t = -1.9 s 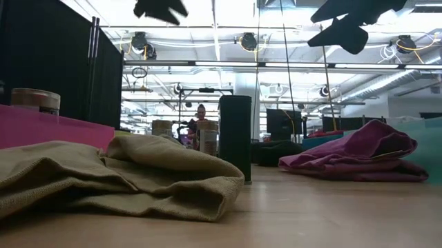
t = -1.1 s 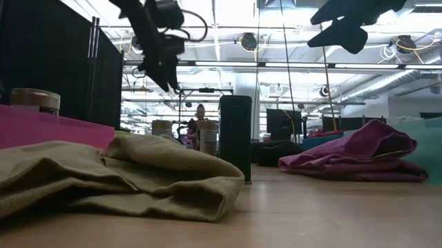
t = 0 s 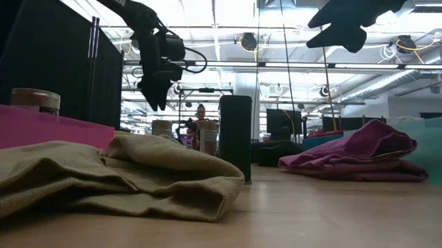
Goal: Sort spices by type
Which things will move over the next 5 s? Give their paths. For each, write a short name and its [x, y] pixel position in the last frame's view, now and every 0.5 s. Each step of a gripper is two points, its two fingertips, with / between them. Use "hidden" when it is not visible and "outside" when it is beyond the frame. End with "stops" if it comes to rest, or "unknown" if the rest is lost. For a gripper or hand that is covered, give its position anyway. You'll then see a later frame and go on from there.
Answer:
robot's left gripper: [156, 112]/[163, 111] [159, 112]/[170, 111] [158, 122]/[170, 122] [159, 122]/[169, 122] [159, 118]/[169, 117] [158, 119]/[169, 119] [160, 119]/[171, 118] [159, 124]/[170, 124] [157, 136]/[167, 138] [158, 137]/[166, 139] [160, 132]/[167, 134]

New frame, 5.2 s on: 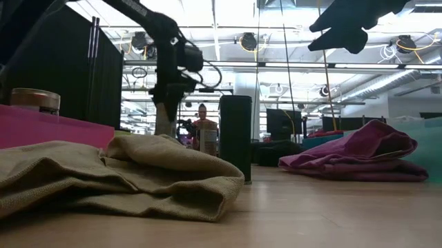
spice jar with copper lid and reddish contents: [166, 124] [168, 91] [123, 42] [49, 15] [3, 41] [2, 85] hidden hidden hidden hidden hidden
robot's left gripper: [164, 122]/[171, 123] [167, 93]/[172, 91] [150, 49]/[150, 35] [48, 7]/outside outside outside outside outside outside outside outside

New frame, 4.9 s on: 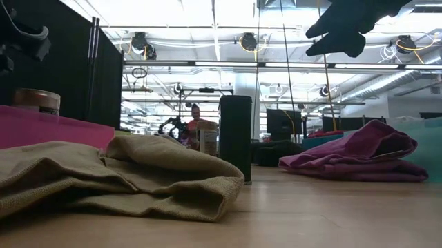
robot's left gripper: outside outside outside outside outside [153, 2]/outside [185, 31]/[182, 19] [237, 46]/[244, 24] [239, 100]/[251, 100] [240, 114]/[249, 110] [242, 130]/[252, 136]
robot's right gripper: [306, 37]/[307, 53] [306, 37]/[307, 53] [306, 37]/[307, 53] [306, 37]/[307, 53] [300, 24]/[301, 42] [288, 3]/[288, 25] [303, 23]/[304, 43] [366, 28]/[358, 51] [367, 25]/[357, 47] [364, 26]/[355, 47] [361, 27]/[353, 47]

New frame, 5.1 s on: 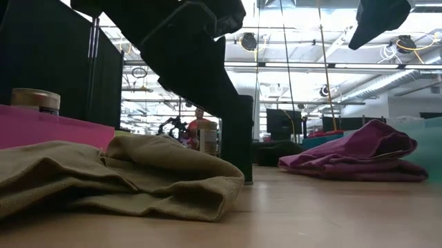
tall black spice tin: [237, 140] [220, 85] [193, 45] [141, 69] [119, 99] [104, 119] [102, 130] [103, 135] [105, 139] stops
robot's left gripper: [243, 129]/[252, 135] [243, 122]/[249, 124] [194, 36]/[208, 31] [137, 70]/[154, 73] [112, 97]/[131, 98] [96, 114]/[117, 116] [97, 122]/[118, 125] [102, 127]/[123, 131] [103, 134]/[124, 138] stops
robot's right gripper: [359, 27]/[352, 47] [356, 28]/[349, 46] [351, 29]/[345, 45] [325, 15]/[321, 31] [310, 24]/[308, 37] [309, 32]/[308, 43] stops

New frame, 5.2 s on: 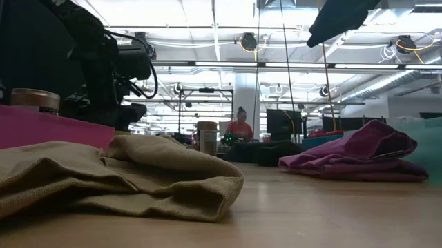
robot's left gripper: [102, 133]/[125, 138] [103, 125]/[126, 130] [132, 99]/[150, 97] [196, 67]/[209, 57] [204, 98]/[221, 94] [199, 107]/[220, 102] [196, 111]/[217, 107] [200, 102]/[219, 100] [205, 114]/[225, 112] [201, 115]/[220, 115] [198, 126]/[218, 127]
robot's right gripper: [310, 34]/[309, 44] [310, 34]/[309, 44] [303, 32]/[305, 42] [306, 40]/[307, 47] [321, 51]/[321, 53] [320, 34]/[323, 36] [321, 37]/[326, 36] [321, 57]/[329, 51] [315, 57]/[323, 54] [316, 61]/[322, 57] [316, 61]/[322, 57]

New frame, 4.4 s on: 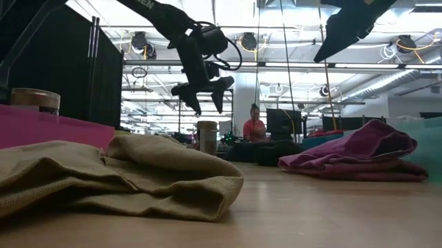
spice jar with copper lid and brown contents: [207, 141] [207, 141] [207, 141] [208, 141] [210, 129] [193, 73] [124, 21] [59, 30] [36, 84] [16, 129] [15, 137]
robot's left gripper: [201, 115]/[221, 114] [199, 124]/[218, 126] [198, 129]/[218, 132] [200, 129]/[216, 131] [204, 127]/[220, 129] [198, 67]/[211, 63] [128, 11]/outside [63, 18]/[60, 2] [30, 63]/[25, 50] [19, 96]/[16, 90] [16, 100]/[14, 96]
robot's right gripper: [316, 61]/[322, 57] [316, 61]/[322, 57] [316, 61]/[322, 57] [316, 61]/[322, 57] [316, 62]/[322, 59] [315, 61]/[322, 62] [311, 56]/[318, 60] [308, 59]/[315, 65] [305, 57]/[313, 63] [304, 60]/[311, 66] [303, 63]/[310, 68]

